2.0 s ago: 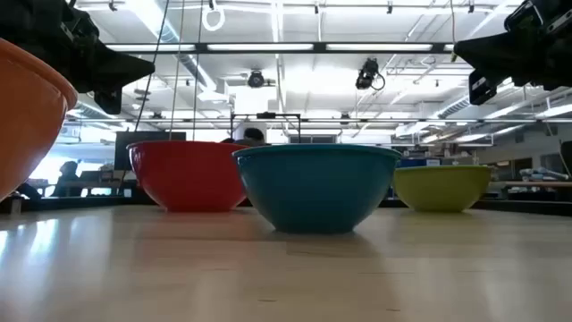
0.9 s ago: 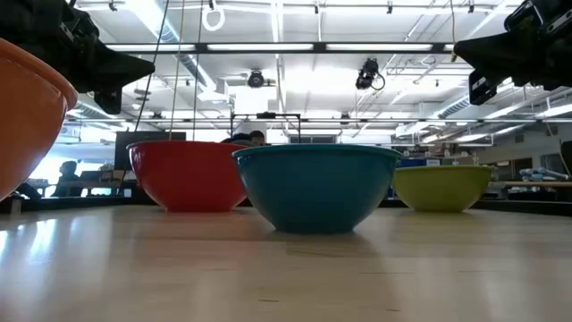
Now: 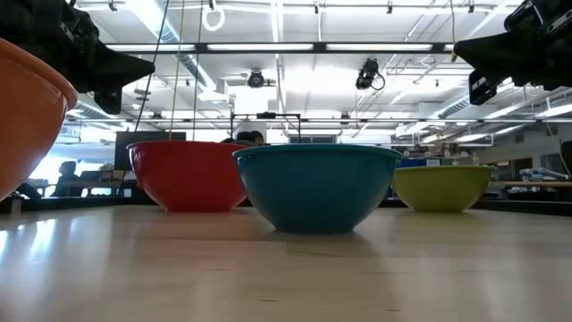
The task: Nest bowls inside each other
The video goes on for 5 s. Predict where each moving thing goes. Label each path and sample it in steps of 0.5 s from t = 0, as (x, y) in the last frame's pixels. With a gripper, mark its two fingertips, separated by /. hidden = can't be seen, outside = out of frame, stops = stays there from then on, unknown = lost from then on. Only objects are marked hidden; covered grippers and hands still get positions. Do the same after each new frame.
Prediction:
robot's left gripper: (153, 68)/(152, 68) (153, 68)/(152, 68) (154, 63)/(154, 62) (157, 64)/(157, 63) (156, 68)/(156, 68) (135, 69)/(132, 53) (125, 80)/(121, 64) (121, 90)/(117, 77) (91, 117)/(90, 105) (78, 116)/(76, 103) (75, 111)/(70, 96)
robot's right gripper: (456, 49)/(454, 51) (456, 49)/(454, 51) (456, 49)/(454, 51) (439, 54)/(438, 56) (444, 63)/(444, 65) (411, 79)/(411, 80) (332, 73)/(332, 73) (238, 50)/(245, 62) (159, 67)/(179, 94) (84, 85)/(110, 114) (60, 90)/(88, 121)

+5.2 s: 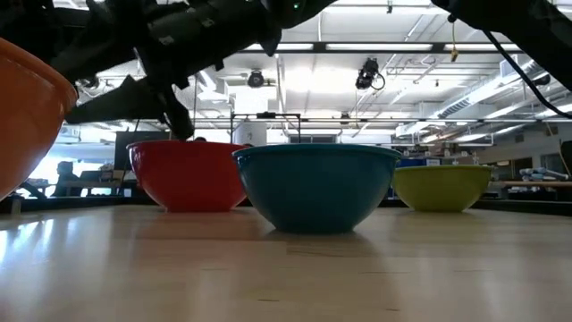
orange bowl: (25, 116) (40, 119) (51, 121) (65, 123) (108, 131) (167, 143) (202, 150) hidden hidden hidden hidden
robot's left gripper: (75, 111)/(70, 97) (75, 111)/(71, 97) (75, 112)/(71, 97) (87, 113)/(83, 101) (102, 114)/(102, 105) (115, 70)/(114, 58) (121, 66)/(121, 56) (120, 66)/(121, 56) (115, 72)/(116, 63) (111, 77)/(111, 69) (110, 78)/(110, 70)
robot's right gripper: (44, 84)/(71, 119) (72, 139)/(98, 163) (87, 150)/(108, 168) (125, 178)/(131, 183) (166, 107)/(168, 109) (243, 107)/(245, 108) (240, 149)/(243, 150) (251, 125)/(267, 130) (330, 131)/(346, 131) (375, 147)/(391, 143) (392, 184)/(405, 180)

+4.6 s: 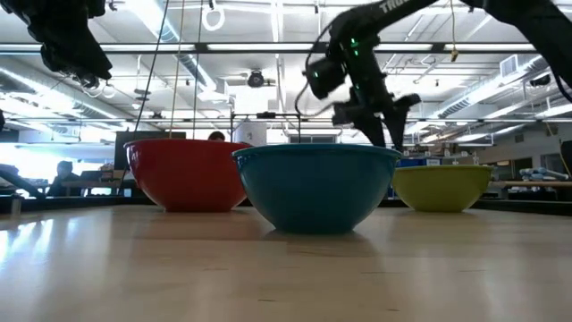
lime green bowl: (442, 187) (442, 187) (354, 149) (252, 117) hidden hidden hidden hidden hidden hidden hidden
teal bowl: (316, 186) (316, 186) (316, 186) (316, 186) (316, 186) (316, 186) (316, 186) (316, 186) (318, 184) (302, 157) (238, 100)
robot's left gripper: (110, 77)/(111, 69) (110, 78)/(110, 70) (116, 76)/(116, 70) (122, 70)/(124, 63) (123, 73)/(126, 65) (126, 77)/(130, 69) (157, 71)/(162, 61) (225, 62)/(232, 48) (231, 72)/(241, 54) (221, 45)/(228, 25) (186, 26)/(191, 9)
robot's right gripper: (384, 156)/(400, 151) (394, 185)/(403, 182) (341, 148)/(343, 147) (224, 84)/(224, 85) (200, 124)/(201, 124) (212, 107)/(223, 110) (275, 94)/(287, 100) (321, 106)/(331, 120) (323, 177)/(333, 187) (319, 179)/(320, 180) (244, 96)/(245, 98)

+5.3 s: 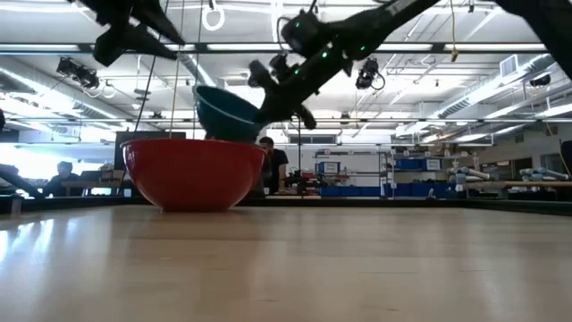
teal bowl: (230, 116) (207, 155) hidden hidden hidden hidden hidden hidden hidden hidden hidden
small red bowl: hidden hidden hidden hidden hidden hidden hidden hidden hidden (461, 154) (334, 112)
robot's left gripper: (177, 57)/(184, 44) (170, 68)/(177, 55) (155, 82)/(164, 71) (156, 82)/(165, 70) (206, 48)/(212, 33) (249, 57)/(255, 40) (262, 88)/(269, 73) (265, 92)/(273, 77) (264, 95)/(272, 80) (265, 102)/(274, 89) (274, 94)/(283, 81)
robot's right gripper: (250, 123)/(251, 124) (232, 158)/(234, 159) (232, 146)/(240, 151) (290, 110)/(296, 117) (361, 121)/(364, 127) (457, 141)/(457, 148) outside outside outside (460, 158)/(462, 159) (356, 112)/(358, 114)

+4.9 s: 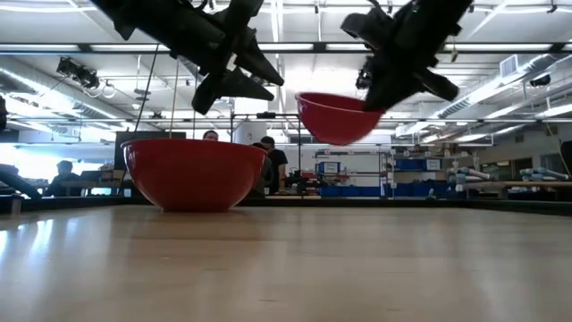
small red bowl: (341, 117) (309, 91) (284, 97) (247, 119) hidden hidden hidden hidden hidden hidden hidden
robot's left gripper: (273, 96)/(282, 83) (275, 76)/(286, 62) (270, 74)/(274, 71) (231, 118)/(232, 118) (190, 172)/(192, 171) (186, 153)/(197, 150) (221, 55)/(224, 47) outside (172, 3)/(172, 2) (164, 33)/(164, 32) (153, 32)/(153, 32)
robot's right gripper: (365, 121)/(367, 123) (331, 94)/(333, 95) (313, 72)/(315, 73) (298, 56)/(308, 68) (302, 67)/(313, 78) (316, 59)/(326, 72) outside outside outside outside (407, 18)/(407, 19)

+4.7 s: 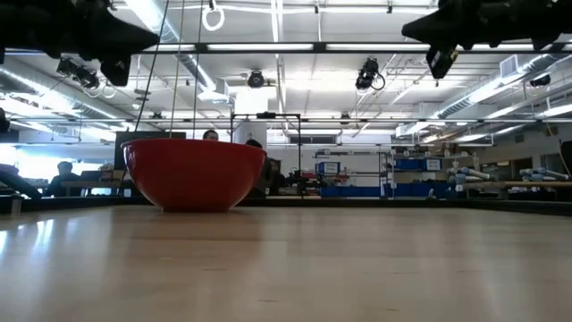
robot's left gripper: (158, 37)/(158, 37) (140, 27)/(140, 27) (138, 52)/(137, 52) (143, 64)/(143, 64) (143, 61)/(143, 61) (144, 58)/(144, 58) (147, 63)/(147, 62) (143, 58)/(143, 58) (141, 47)/(141, 46) (144, 67)/(144, 67) (144, 69)/(144, 69)
robot's right gripper: (403, 28)/(403, 28) (417, 13)/(416, 14) (420, 34)/(419, 35) (426, 54)/(426, 54) (450, 34)/(450, 34) (429, 57)/(429, 57) (433, 51)/(433, 51) (444, 48)/(443, 48) (465, 32)/(465, 32) (461, 38)/(460, 38) (460, 38)/(457, 41)

